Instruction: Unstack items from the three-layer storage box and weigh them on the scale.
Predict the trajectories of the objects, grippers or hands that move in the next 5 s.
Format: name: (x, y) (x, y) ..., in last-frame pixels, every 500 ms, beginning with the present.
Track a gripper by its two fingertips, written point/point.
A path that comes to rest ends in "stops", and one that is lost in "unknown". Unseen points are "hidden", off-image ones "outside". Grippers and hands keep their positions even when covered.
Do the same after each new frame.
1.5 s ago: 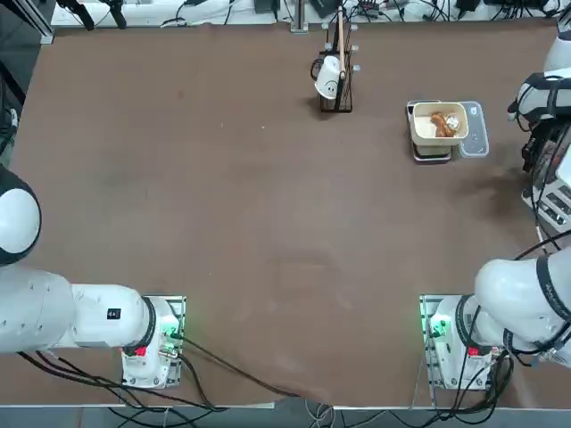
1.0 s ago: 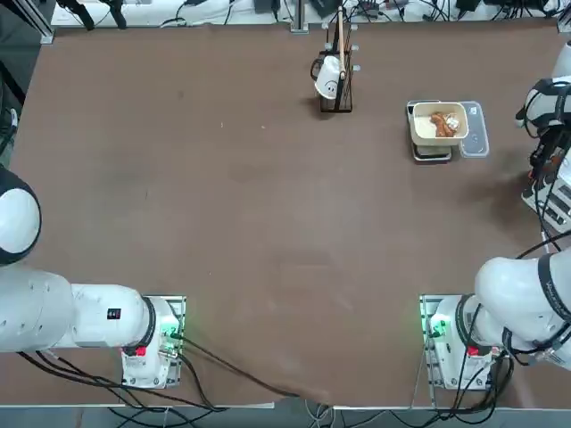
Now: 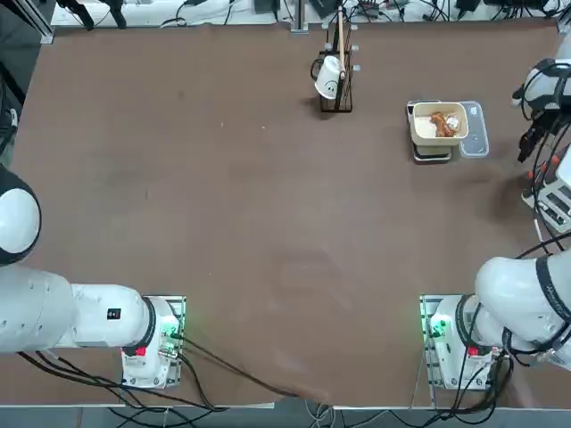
right gripper: (520, 153)/(522, 161) (523, 160)/(523, 169) (526, 168)/(525, 177) (526, 170)/(525, 178) (526, 172)/(525, 180) stops

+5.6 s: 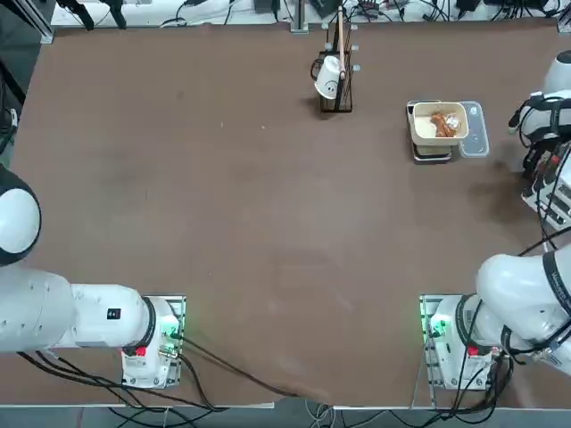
translucent drawer with red knob: (541, 184) (530, 174) (522, 166) stops
small toy bread roll: hidden (529, 172) (522, 165) (519, 163) (519, 163) (519, 163) (519, 163) (520, 164) (522, 164) (530, 154) (509, 142)
right gripper: (525, 173)/(525, 177) (511, 161)/(513, 165) (502, 152)/(504, 155) (500, 150)/(501, 154) (509, 145)/(511, 149) (529, 152)/(531, 160) (526, 159)/(521, 172) (520, 159)/(514, 170) (518, 160)/(513, 168) (523, 152)/(518, 160) (499, 136)/(495, 144)

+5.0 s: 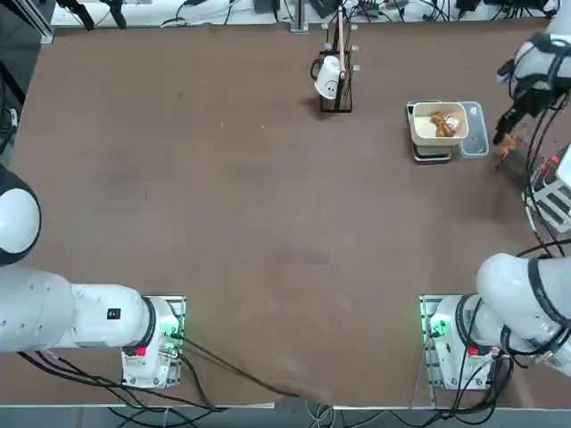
translucent drawer with red knob: (519, 164) (519, 164) (519, 164) (519, 164) (519, 164) (519, 164) (520, 165) (528, 172) (538, 181) (543, 185) (543, 185)
small toy bread roll: (509, 142) (480, 119) (451, 119) (424, 127) stops
right gripper: (499, 136)/(495, 144) (469, 114)/(474, 117) (453, 108)/(468, 111) (449, 106)/(466, 108) (491, 122)/(496, 126) (495, 142)/(497, 146) (496, 155)/(499, 158) (505, 165)/(508, 167) (516, 175)/(518, 178) (521, 180)/(524, 183) (522, 173)/(525, 176)

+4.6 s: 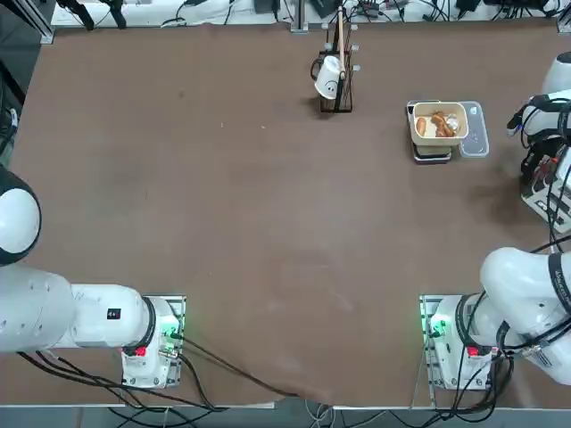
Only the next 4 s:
right gripper: (522, 181)/(525, 184) (522, 170)/(525, 173) (516, 144)/(518, 147) (483, 86)/(498, 86) (472, 67)/(497, 74) (489, 60)/(515, 70) (484, 50)/(513, 56) (480, 40)/(511, 43) (476, 30)/(509, 29)

